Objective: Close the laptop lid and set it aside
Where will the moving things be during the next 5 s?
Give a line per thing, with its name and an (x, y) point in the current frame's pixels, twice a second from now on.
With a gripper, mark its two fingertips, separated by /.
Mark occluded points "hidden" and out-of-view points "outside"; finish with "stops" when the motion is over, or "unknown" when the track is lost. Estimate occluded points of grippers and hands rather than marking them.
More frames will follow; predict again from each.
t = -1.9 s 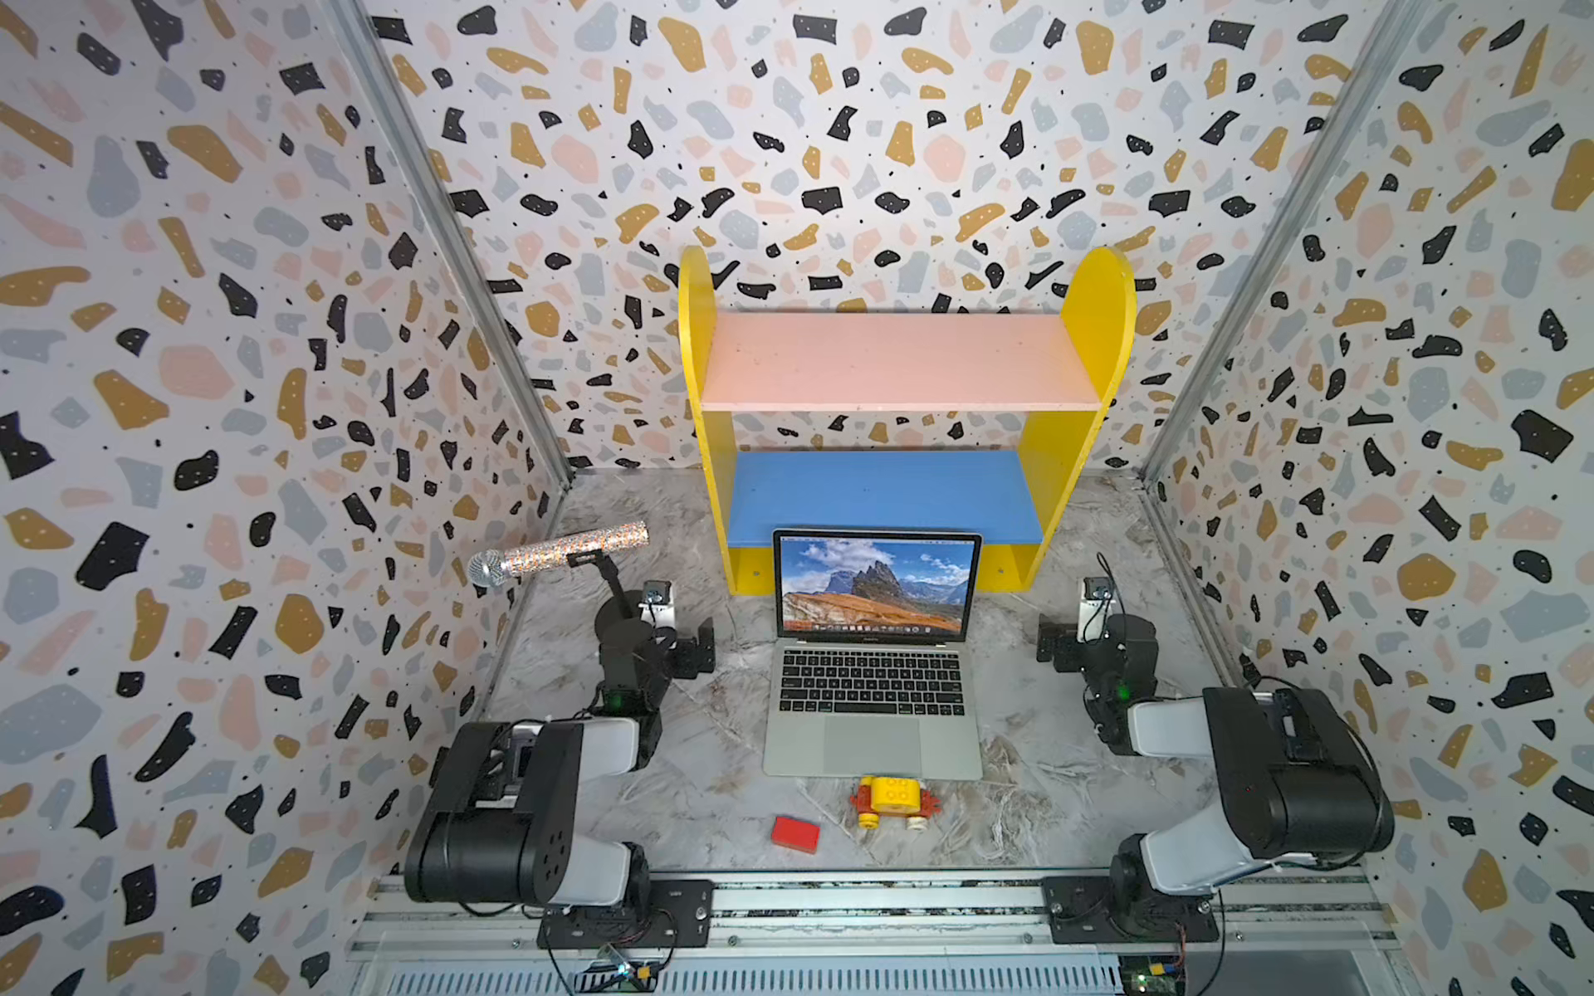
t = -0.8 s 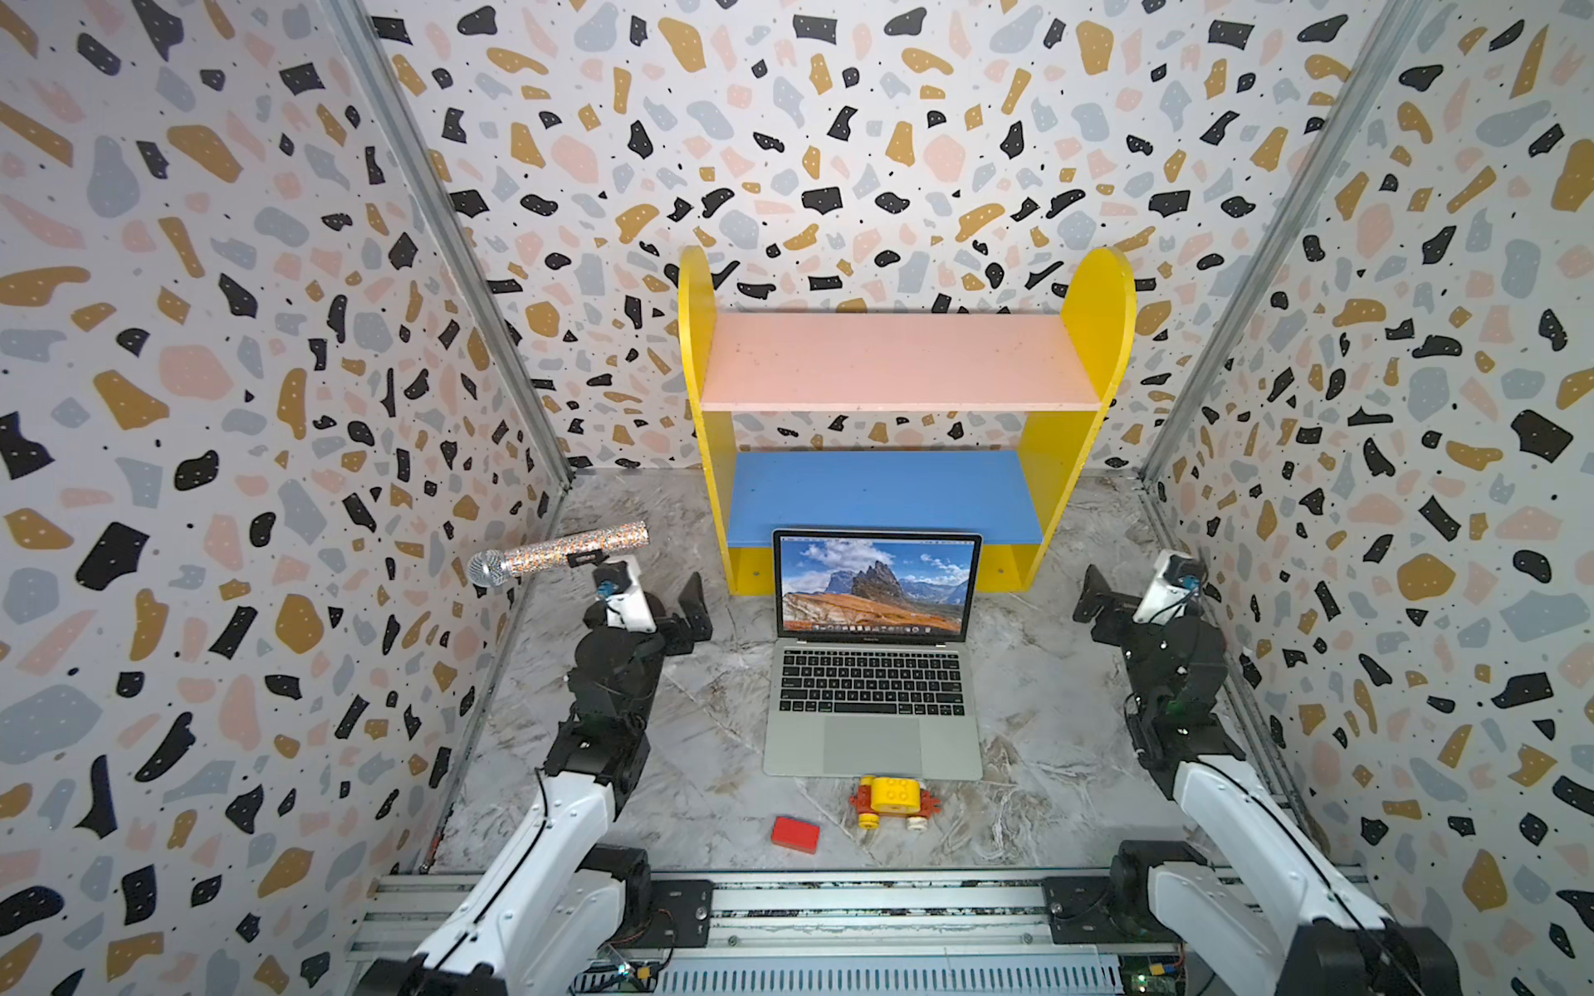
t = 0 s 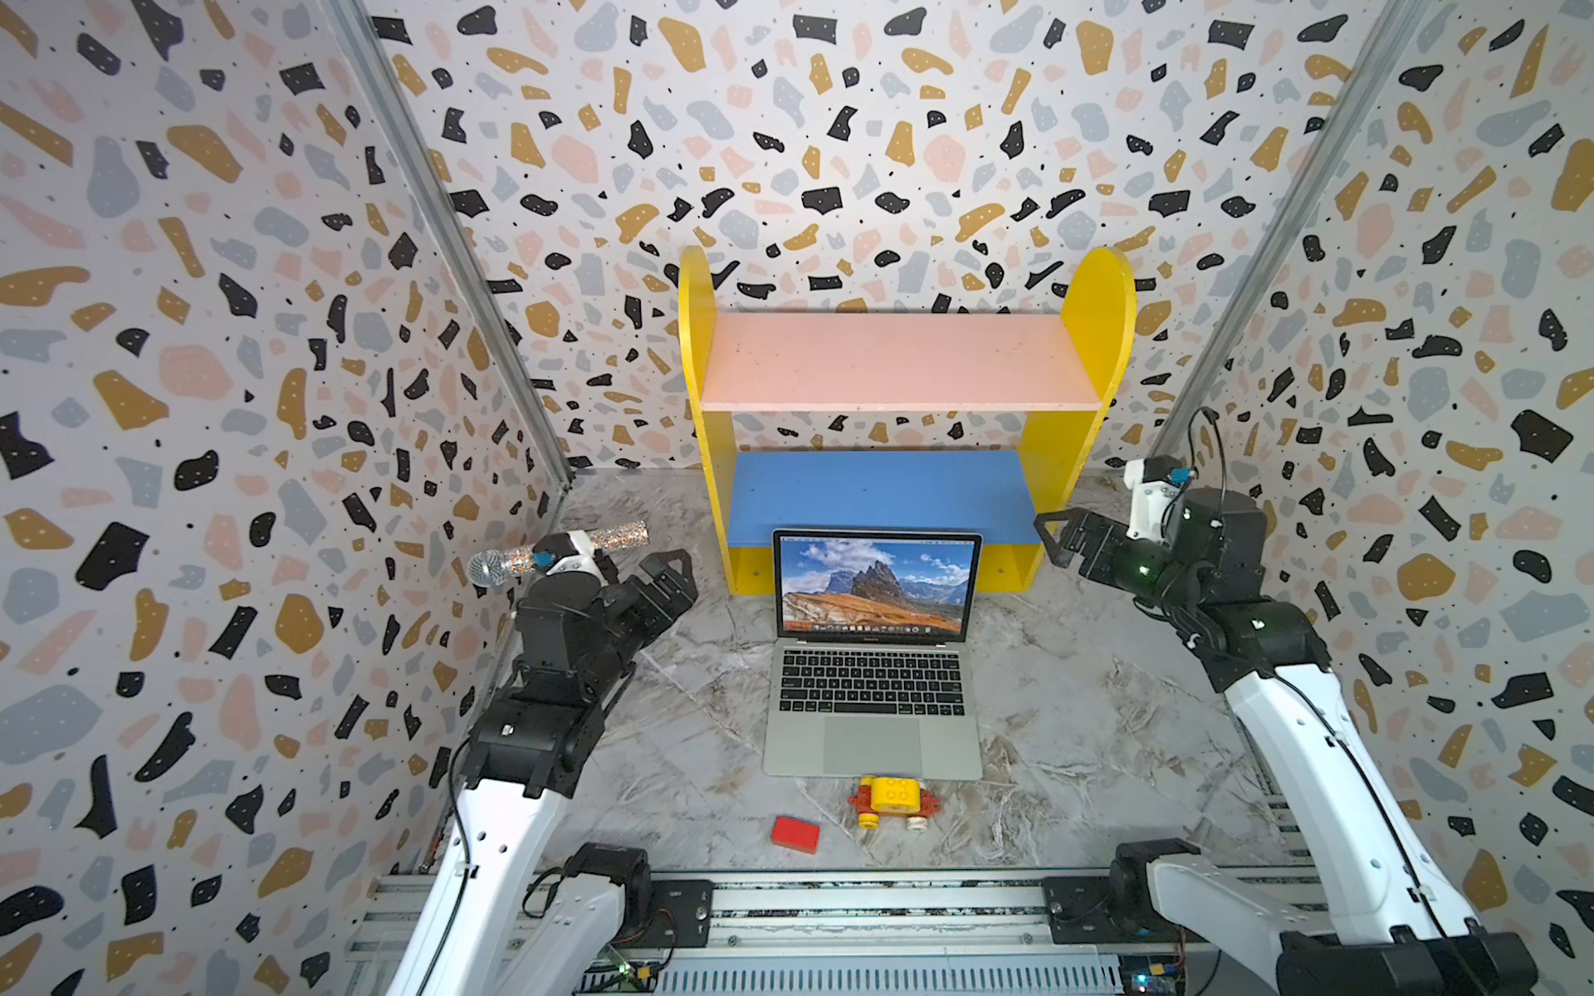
robot's left gripper: (635, 596)/(684, 554) (661, 592)/(715, 559) (667, 592)/(722, 562) (672, 592)/(727, 565) stops
robot's right gripper: (1037, 520)/(1087, 539) (954, 537)/(987, 539) (928, 522)/(955, 521) (882, 531)/(927, 511) (875, 573)/(894, 528) (874, 582)/(881, 528) (868, 586)/(871, 529) (864, 600)/(865, 543) (858, 621)/(856, 560) (863, 634)/(860, 570) (863, 641)/(861, 576)

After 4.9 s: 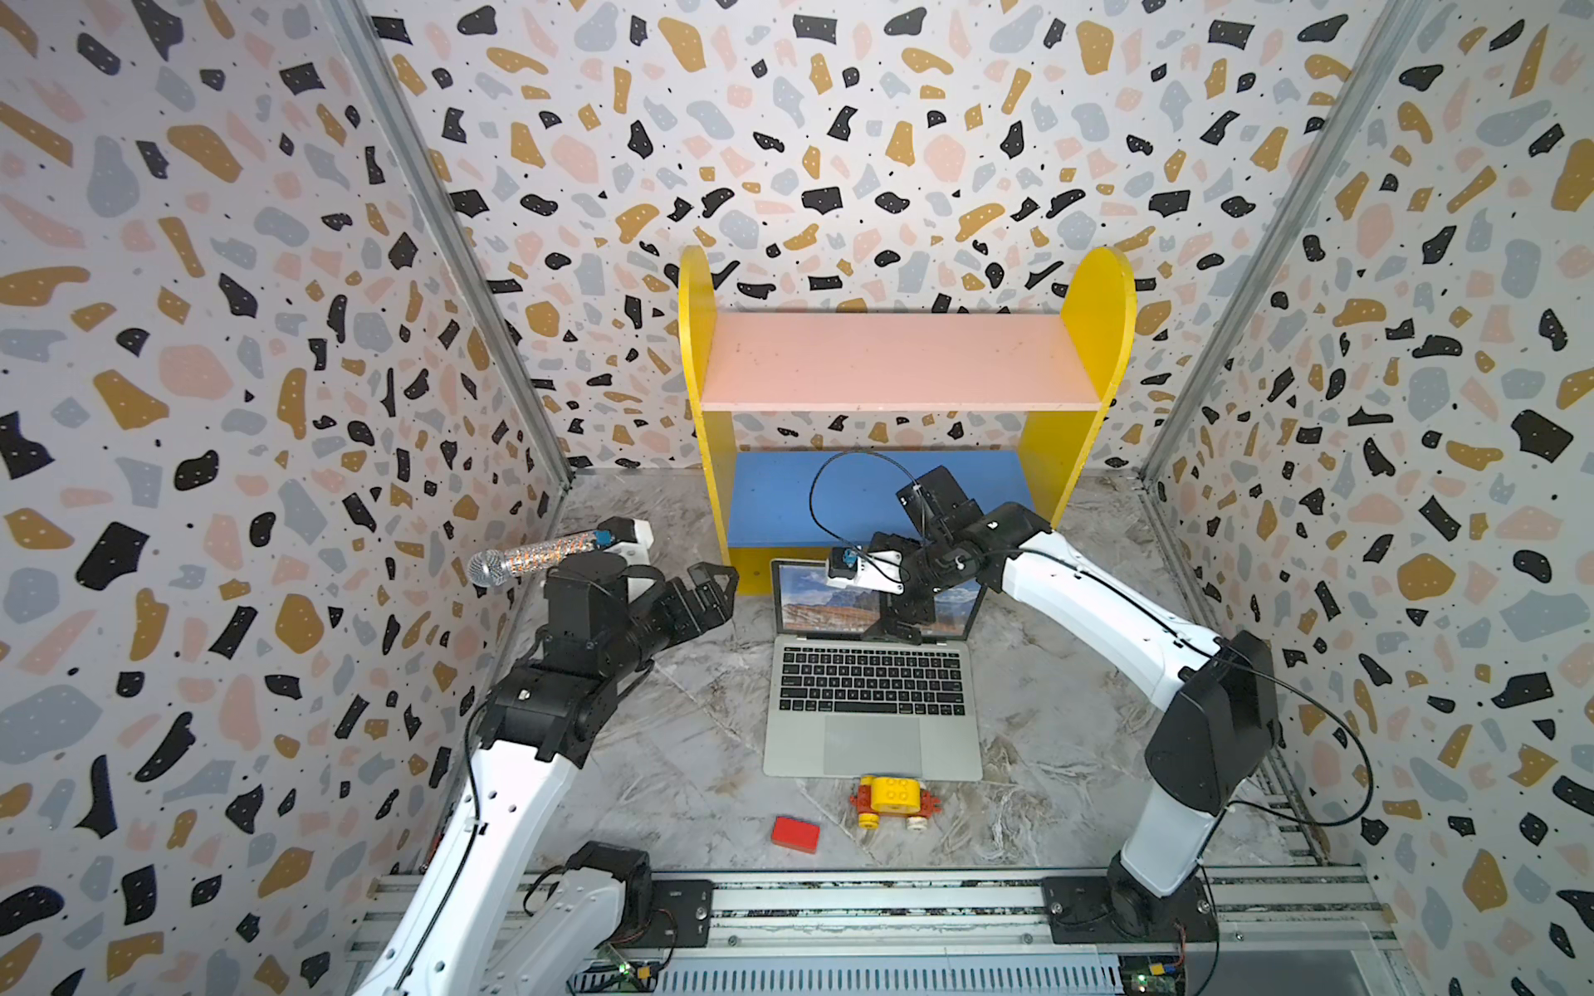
silver laptop: (874, 670) (874, 675) (874, 680) (874, 686) (874, 692) (874, 701) stops
robot's right gripper: (863, 640)/(861, 575) (858, 650)/(857, 584) (858, 662)/(857, 595) (857, 679)/(856, 610) (856, 690)/(856, 621) (853, 712)/(852, 643) (853, 729)/(852, 661) (850, 736)/(851, 669) (848, 744)/(850, 679) stops

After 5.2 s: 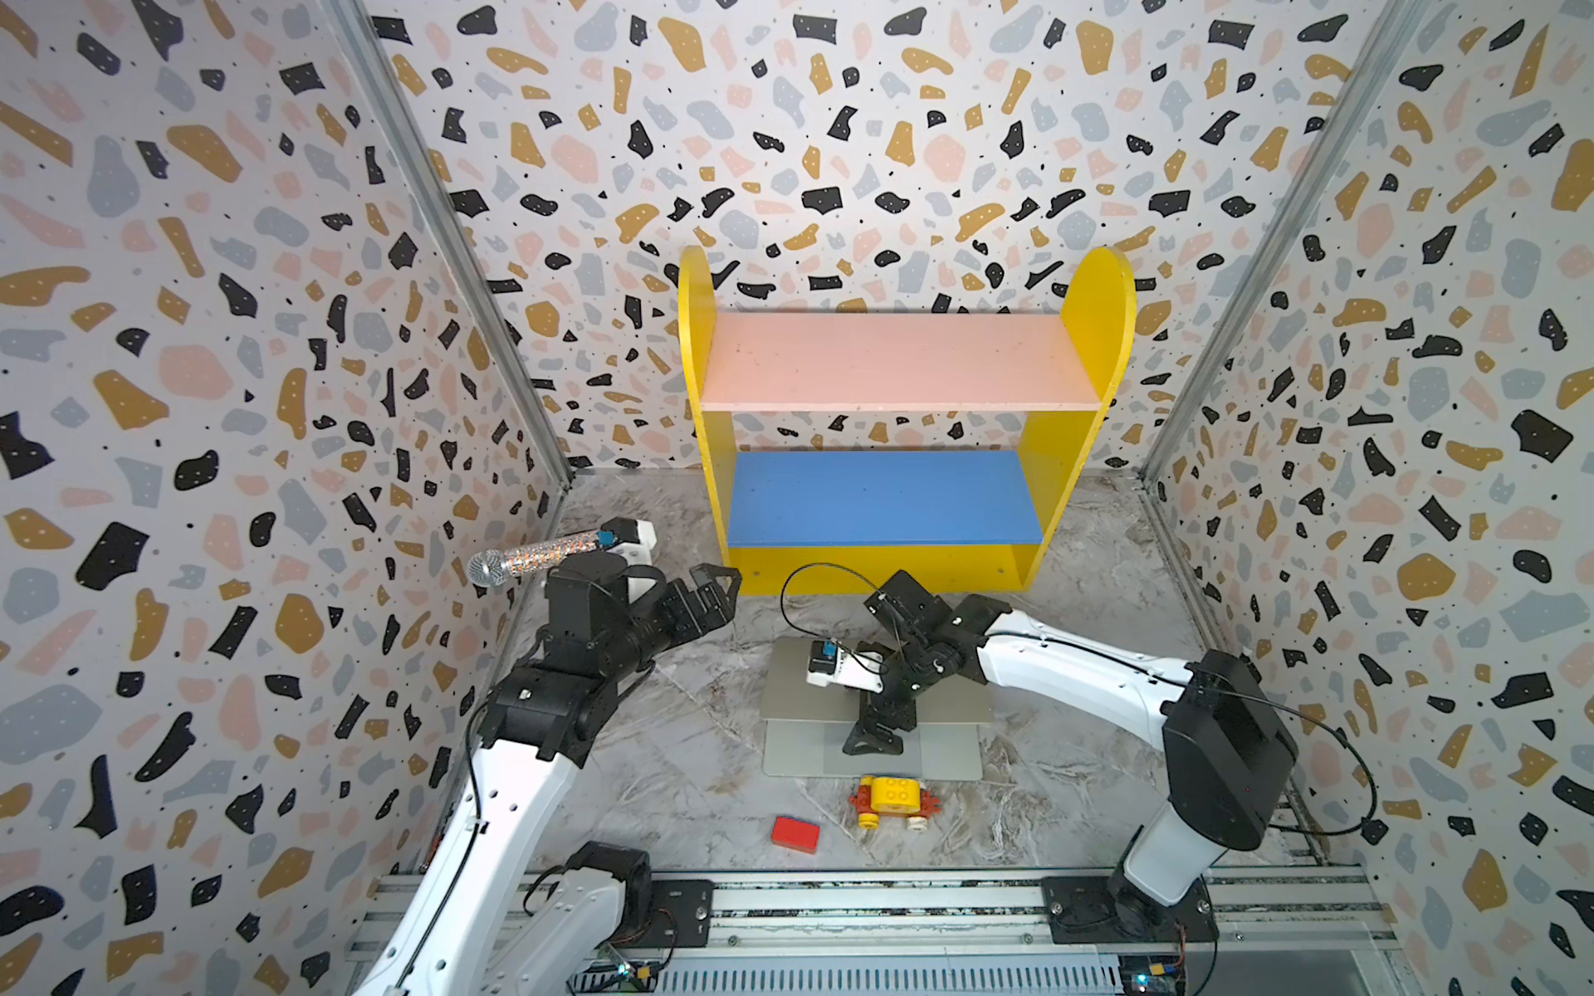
robot's left gripper: (682, 599)/(737, 574) (681, 599)/(736, 574) (681, 599)/(736, 574) (681, 599)/(736, 574) (681, 599)/(736, 574) (682, 599)/(737, 575) (698, 615)/(752, 589) (726, 644)/(781, 620) (733, 689)/(789, 663) (746, 722)/(798, 698) (756, 732)/(806, 707)
robot's right gripper: (846, 755)/(848, 693) (846, 765)/(848, 705) (846, 769)/(848, 709) (848, 775)/(851, 717) (854, 783)/(859, 726) (857, 782)/(862, 725) (848, 749)/(862, 691) (856, 709)/(889, 667) (871, 684)/(915, 662) (927, 680)/(972, 680) (952, 697)/(994, 714)

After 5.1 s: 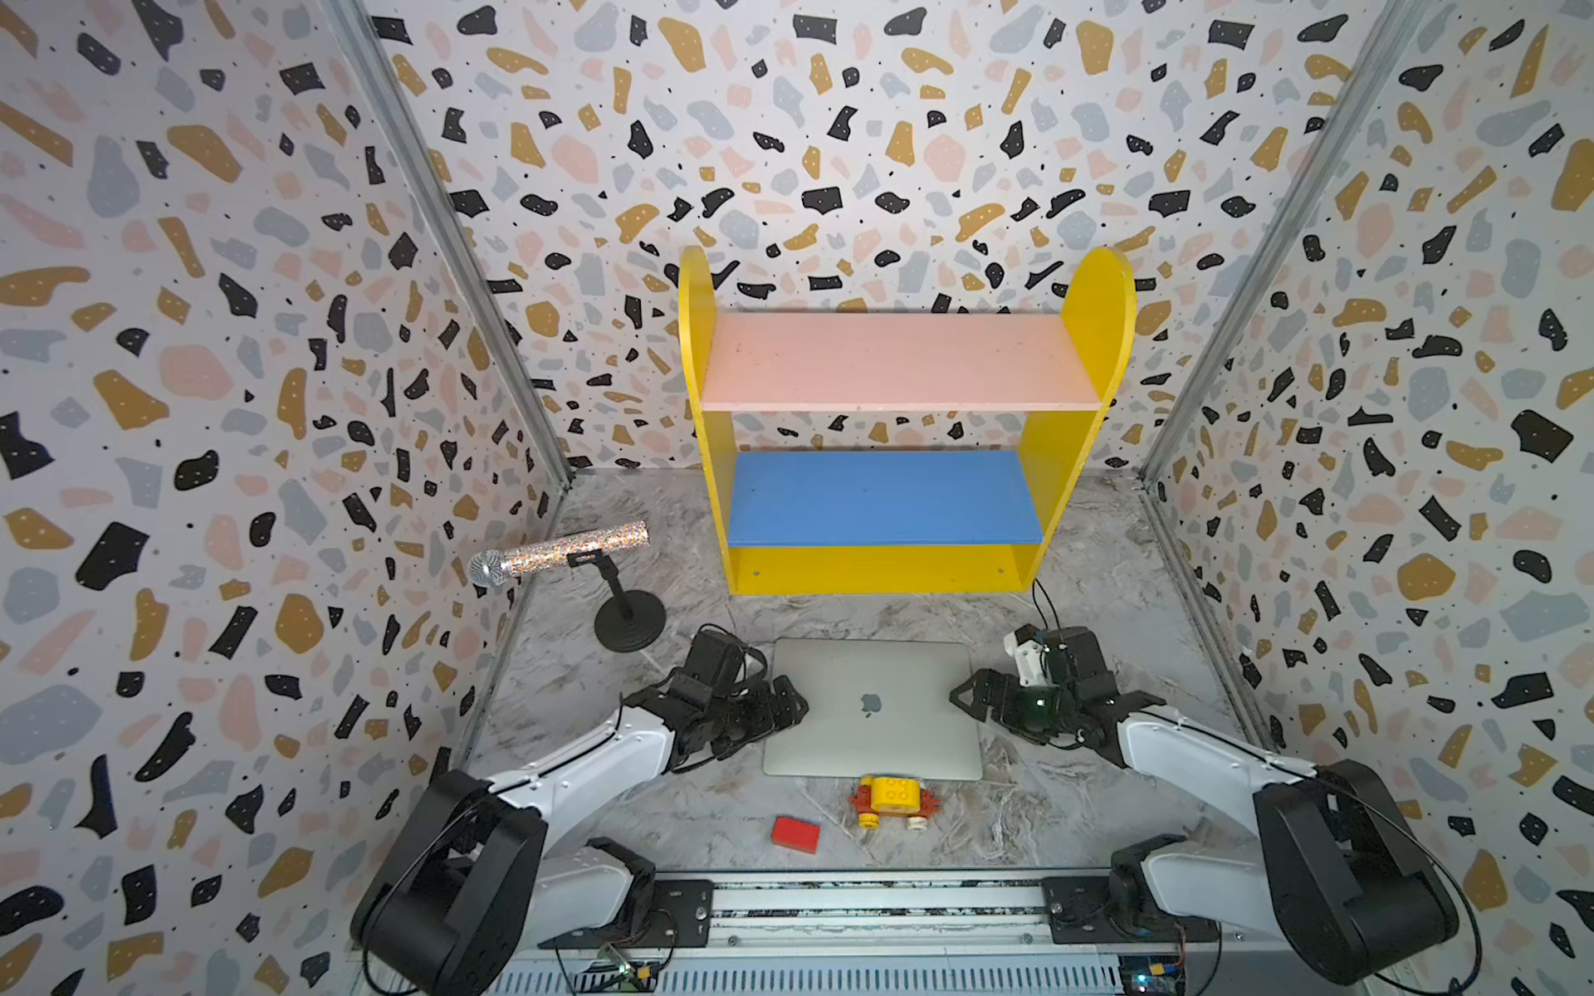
silver laptop: (872, 707) (872, 706) (872, 700) (881, 695) (888, 691) (884, 681) (878, 668) (877, 648) (877, 626) (883, 591) (888, 555)
robot's left gripper: (756, 733)/(807, 708) (767, 726)/(813, 702) (771, 721)/(810, 698) (780, 716)/(814, 693) (788, 720)/(818, 697) (786, 720)/(816, 696) (784, 714)/(814, 689) (794, 701)/(819, 678) (807, 673)/(816, 661) (814, 641)/(820, 630) (814, 611)/(820, 600)
robot's right gripper: (951, 697)/(992, 716) (941, 689)/(973, 709) (942, 679)/(972, 700) (944, 677)/(970, 701) (945, 676)/(964, 699) (950, 671)/(954, 680) (949, 662)/(950, 668) (949, 646)/(948, 653) (953, 628)/(952, 635) (967, 595)/(968, 602) (972, 561)/(973, 569)

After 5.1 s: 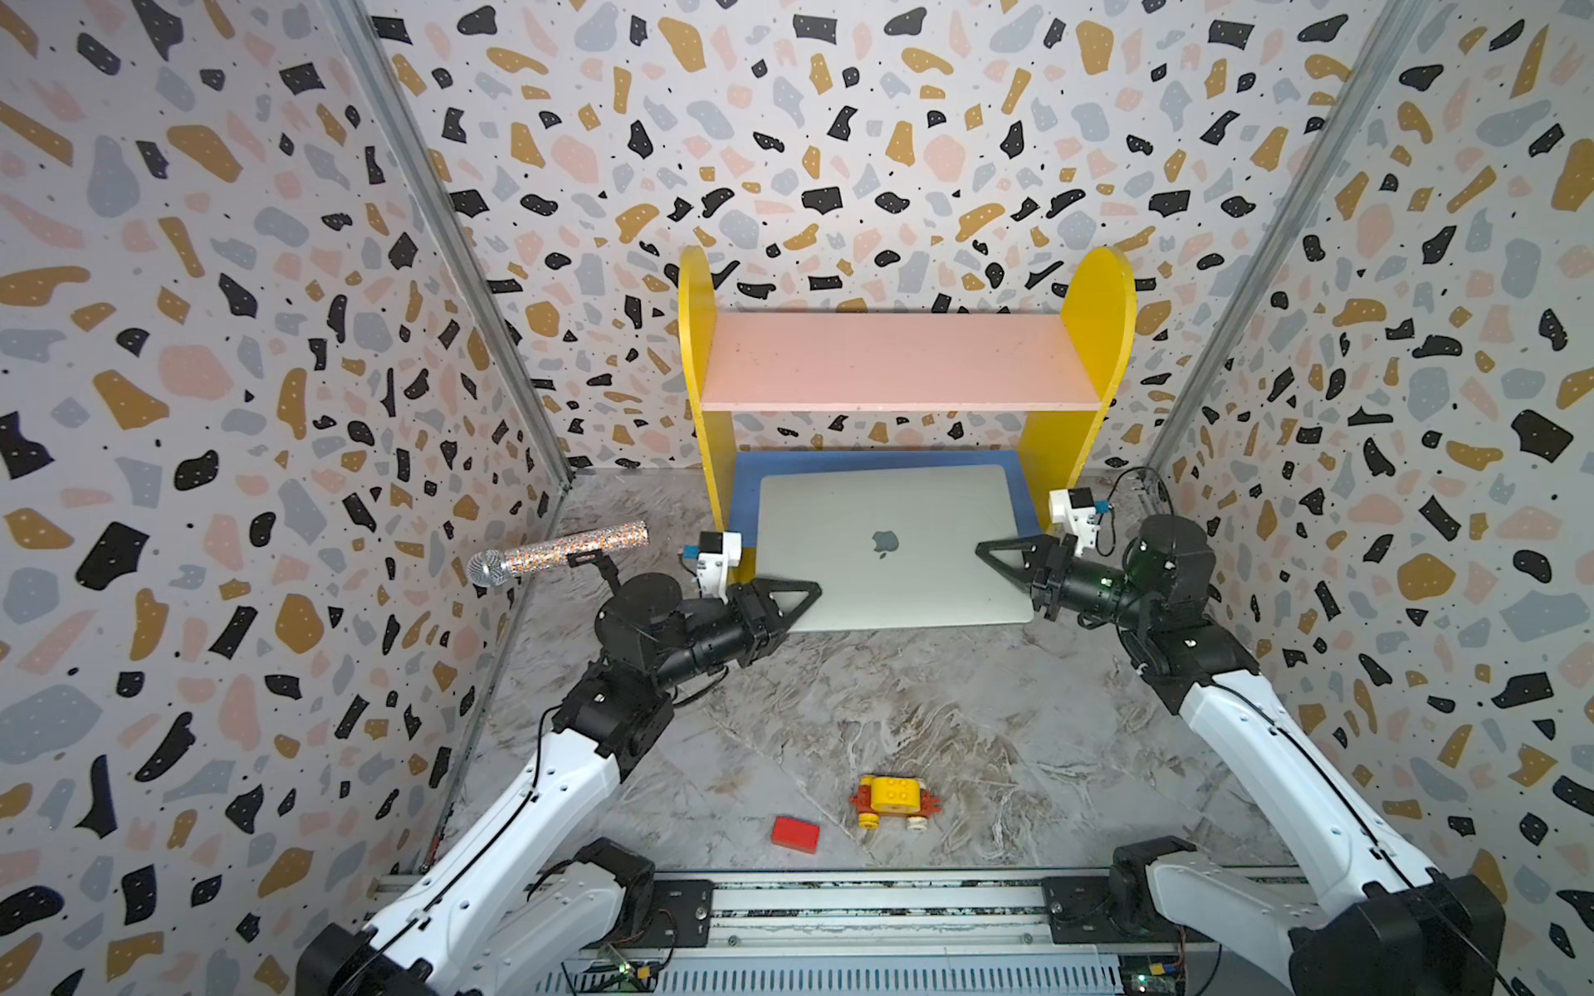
silver laptop: (889, 548) (892, 528) (894, 508) (894, 473) (889, 433) (884, 403) (883, 378) (882, 364) (882, 360) stops
robot's left gripper: (814, 602)/(820, 590) (815, 583)/(821, 571) (813, 565)/(821, 553) (813, 530)/(821, 518) (808, 488)/(815, 475) (805, 447)/(811, 431) (807, 419)/(811, 401) (807, 397)/(808, 375) (806, 399)/(807, 362) (802, 388)/(798, 343) (796, 386)/(792, 336)
robot's right gripper: (974, 552)/(976, 559) (980, 533)/(981, 540) (983, 515)/(984, 523) (987, 482)/(987, 490) (978, 442)/(979, 450) (971, 413)/(972, 422) (970, 387)/(970, 396) (966, 370)/(966, 380) (967, 366)/(967, 376) (974, 359)/(973, 369) (976, 357)/(974, 366)

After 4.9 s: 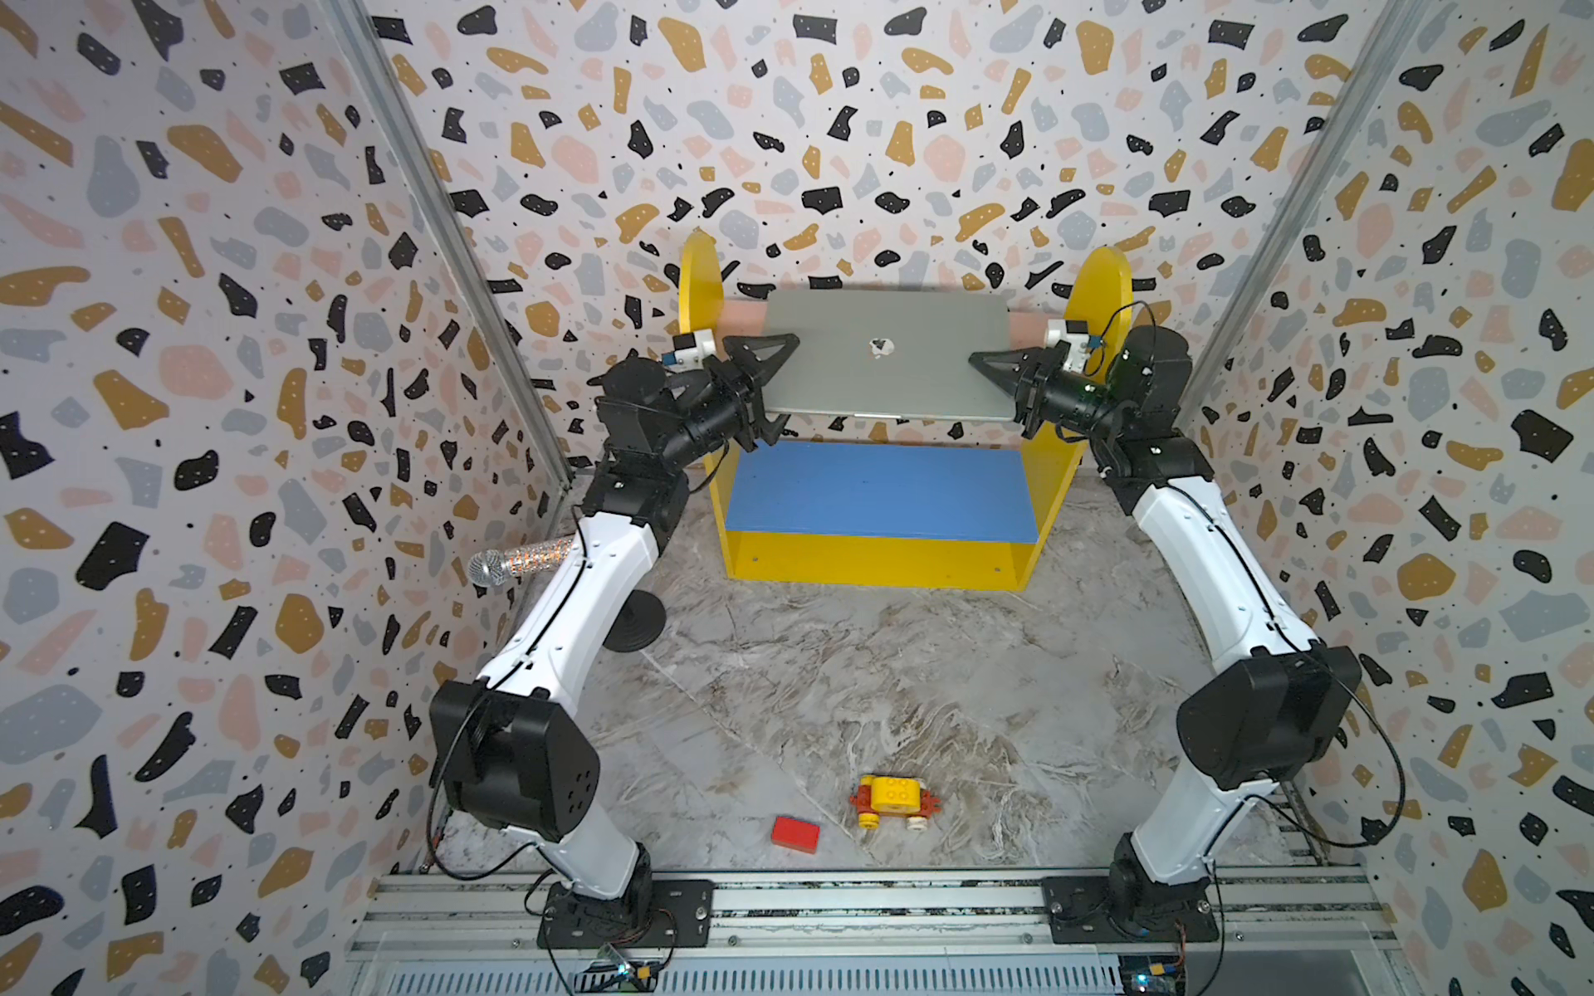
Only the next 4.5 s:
robot's left gripper: (798, 386)/(794, 337) (788, 388)/(783, 334) (769, 388)/(761, 330) (756, 376)/(745, 318) (756, 375)/(745, 317) (757, 376)/(745, 317) (758, 378)/(747, 320) (767, 385)/(759, 328) (770, 400)/(768, 346) (771, 410)/(776, 362)
robot's right gripper: (976, 356)/(974, 366) (978, 355)/(976, 365) (982, 354)/(981, 364) (996, 348)/(997, 368) (1002, 349)/(1008, 381) (1005, 370)/(1019, 404) (1030, 368)/(1048, 400) (1050, 384)/(1065, 410) (1048, 413)/(1059, 430) (1032, 435)/(1043, 446)

